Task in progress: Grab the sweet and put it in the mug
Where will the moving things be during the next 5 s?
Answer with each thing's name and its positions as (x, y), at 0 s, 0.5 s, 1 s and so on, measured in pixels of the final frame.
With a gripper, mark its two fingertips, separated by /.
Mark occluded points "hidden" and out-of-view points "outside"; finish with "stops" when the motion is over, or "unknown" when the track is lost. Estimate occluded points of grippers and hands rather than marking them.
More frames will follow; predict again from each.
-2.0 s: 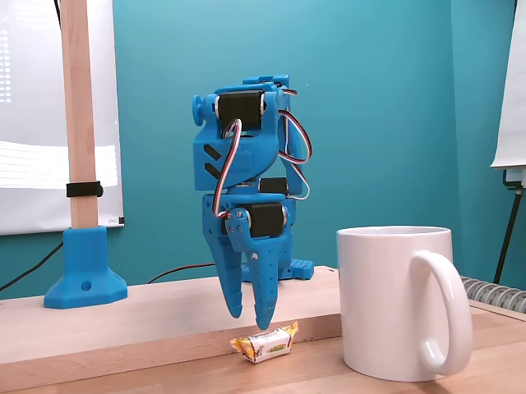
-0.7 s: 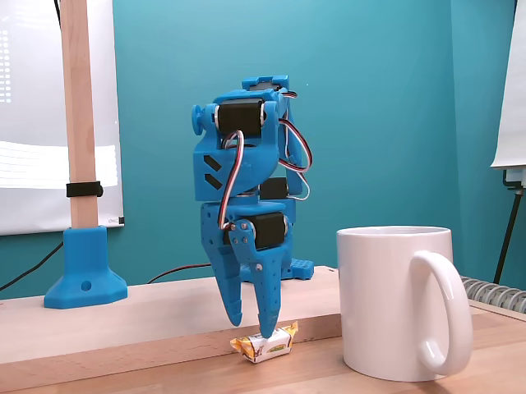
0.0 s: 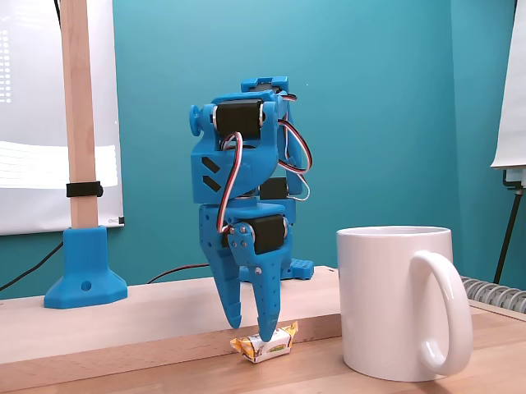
white and yellow wrapped sweet: (265, 343) (265, 343) (265, 343) (265, 343) (265, 344) (265, 344) (265, 345) (261, 343) (258, 342) (256, 340) (253, 323)
gripper: (242, 337)/(259, 344) (252, 337)/(271, 344) (253, 337)/(271, 344) (255, 339)/(274, 346) (252, 351)/(271, 357) (248, 354)/(267, 360) (248, 354)/(267, 360) (248, 354)/(268, 361) (248, 353)/(256, 355) (247, 353)/(254, 355) (245, 335)/(252, 337)

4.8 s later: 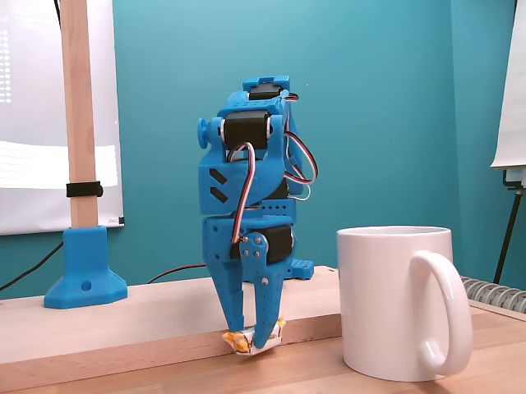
white and yellow wrapped sweet: (255, 337) (251, 302) (247, 254) (248, 237) (270, 237) (297, 231) (325, 216) (345, 209) (359, 210) (366, 218) (366, 218)
gripper: (247, 348)/(254, 350) (242, 313)/(249, 314) (238, 265)/(246, 264) (237, 241)/(244, 239) (271, 246)/(278, 245) (292, 251)/(300, 250) (312, 228)/(320, 226) (337, 217)/(345, 214) (350, 224)/(359, 222) (361, 229)/(370, 227) (362, 230)/(375, 227)

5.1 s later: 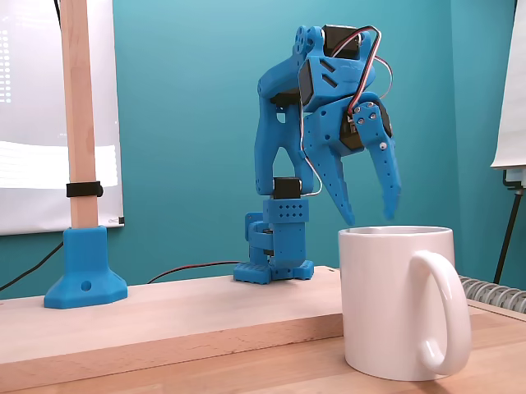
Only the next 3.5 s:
gripper: (362, 231)/(384, 226) (363, 231)/(403, 223) (332, 233)/(370, 224) (326, 236)/(358, 228) (292, 240)/(306, 234) (282, 281)/(295, 285) (280, 291)/(302, 290) (282, 290)/(305, 282)

